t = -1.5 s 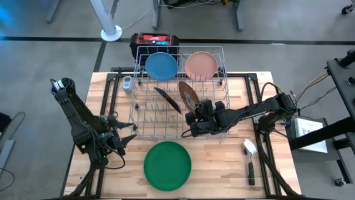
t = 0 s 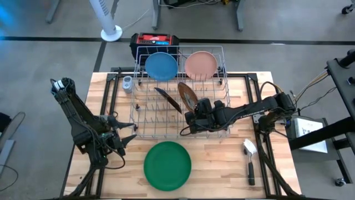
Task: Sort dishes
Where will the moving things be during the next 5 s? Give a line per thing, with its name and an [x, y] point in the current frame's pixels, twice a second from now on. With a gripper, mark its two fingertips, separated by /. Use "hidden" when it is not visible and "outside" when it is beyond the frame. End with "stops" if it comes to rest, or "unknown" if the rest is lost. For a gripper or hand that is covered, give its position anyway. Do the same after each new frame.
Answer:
brown plate: [189, 99] [189, 102] [189, 104] [189, 107] [188, 109] [188, 107] [187, 105] stops
robot's right gripper: [196, 106]/[198, 106] [194, 108]/[196, 108] [193, 110]/[196, 109] [188, 108]/[194, 106] [186, 107]/[192, 104] [188, 103]/[191, 102] [188, 103]/[191, 102] [187, 97]/[189, 96] stops

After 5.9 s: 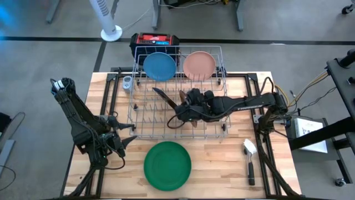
robot's left gripper: [135, 125]/[137, 136] [134, 126]/[136, 137] [130, 134]/[129, 146] [125, 145]/[124, 157] [125, 150]/[126, 162] [128, 155]/[130, 166] [132, 162]/[135, 172] [137, 168]/[140, 178] [138, 167]/[142, 176] [139, 166]/[143, 176] [142, 164]/[146, 174]
robot's right gripper: [183, 101]/[191, 97] [189, 98]/[197, 94] [205, 106]/[213, 101] [213, 134]/[220, 127] [222, 153]/[227, 147] [211, 164]/[215, 158] [208, 165]/[212, 159] [200, 167]/[205, 162] [191, 168]/[197, 163] [186, 167]/[192, 161] [186, 165]/[191, 161]

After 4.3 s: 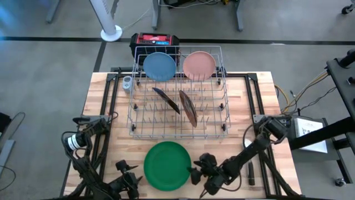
green plate: [168, 166] [168, 169] [169, 172] [170, 175] [171, 177] [182, 174] [190, 149] [198, 120] [207, 92] [216, 63] [212, 58]
robot's left gripper: [139, 166]/[143, 176] [141, 165]/[145, 174] [142, 164]/[146, 173] [142, 165]/[146, 174] [140, 170]/[144, 180] [141, 174]/[145, 183] [143, 173]/[146, 181] [140, 167]/[143, 175] [134, 141]/[138, 149] [127, 116]/[133, 125] [123, 102]/[130, 111]
robot's right gripper: [187, 168]/[193, 162] [186, 165]/[192, 160] [186, 163]/[190, 160] [188, 161]/[188, 161] [191, 163]/[191, 163] [202, 155]/[202, 155] [212, 134]/[212, 134] [228, 109]/[228, 109] [236, 81]/[236, 81] [243, 64]/[243, 64] [238, 63]/[238, 63]

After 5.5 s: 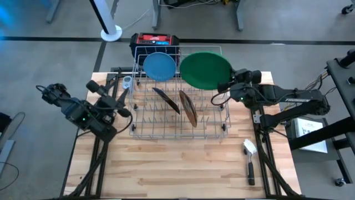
green plate: [206, 71] [213, 67] [209, 66] [199, 62] [187, 60] [182, 63] [179, 67] [177, 70] [176, 72] [175, 74] [176, 75]
robot's left gripper: [120, 79]/[128, 87] [118, 76]/[126, 83] [116, 74]/[124, 81] [112, 72]/[121, 79] [112, 72]/[121, 79] [113, 73]/[121, 80] [115, 75]/[124, 82] stops
robot's right gripper: [231, 69]/[231, 69] [236, 71]/[236, 71] [234, 68]/[234, 68] [220, 56]/[220, 56] [205, 51]/[205, 51] [201, 51]/[201, 51] [197, 54]/[197, 54] [194, 58]/[194, 58] [192, 61]/[192, 61] [193, 63]/[193, 63] [193, 65]/[193, 65]

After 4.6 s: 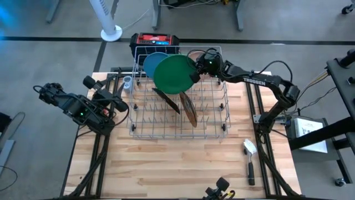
green plate: [175, 74] [176, 75] [176, 76] [176, 75] [176, 75] [175, 74] [175, 74] [176, 75] [179, 72] [177, 68] [172, 66]
robot's right gripper: [193, 64]/[193, 64] [193, 65]/[193, 65] [193, 66]/[194, 65] [193, 66]/[194, 64] [193, 68]/[196, 65] [193, 68]/[196, 65] [192, 70]/[195, 67] [194, 67]/[194, 67] [196, 61]/[196, 61] [196, 51]/[196, 51] [190, 48]/[190, 48]

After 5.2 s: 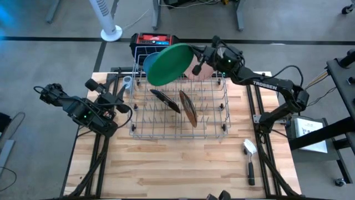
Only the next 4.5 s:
green plate: [170, 64] [166, 70] [159, 74] [148, 77] [145, 85] [143, 92] [141, 98] [141, 102] [138, 104] [137, 106]
robot's left gripper: [117, 77]/[125, 84] [117, 77]/[125, 84] [110, 69]/[119, 76] [101, 63]/[109, 70] [100, 63]/[108, 71] [101, 64]/[109, 72] [103, 67]/[111, 74] stops
robot's right gripper: [189, 47]/[189, 47] [186, 49]/[186, 49] [178, 52]/[178, 52] [164, 55]/[164, 55] [156, 63]/[156, 63] [152, 72]/[152, 72] [151, 78]/[151, 78] [149, 82]/[149, 82] [146, 84]/[146, 84] [143, 87]/[143, 87]

